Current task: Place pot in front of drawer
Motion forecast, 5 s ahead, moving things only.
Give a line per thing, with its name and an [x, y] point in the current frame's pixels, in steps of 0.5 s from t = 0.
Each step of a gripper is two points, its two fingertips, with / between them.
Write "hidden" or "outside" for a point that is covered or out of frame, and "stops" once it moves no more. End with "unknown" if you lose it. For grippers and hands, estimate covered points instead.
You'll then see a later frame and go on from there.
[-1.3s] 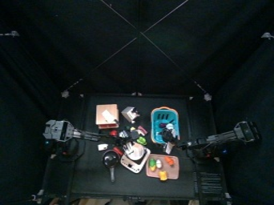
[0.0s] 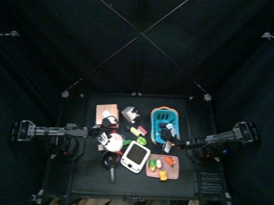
white pot: [114, 143] [108, 131] [107, 116] [106, 115] [102, 131] [101, 137] [100, 137] [99, 137] [101, 138] [103, 140] [105, 141]
small white shaker: [103, 147] [103, 147] [103, 147] [103, 147] [103, 147] [103, 147] [103, 147] [102, 147] [103, 149] [102, 152] [102, 153]
robot's left gripper: [111, 135]/[112, 137] [103, 123]/[105, 125] [103, 111]/[105, 112] [101, 112]/[103, 113] [98, 127]/[100, 128] [97, 133]/[99, 134] [96, 132]/[98, 134] [95, 132]/[96, 133] [97, 133]/[99, 134] [100, 136]/[102, 138] [100, 134]/[105, 138]

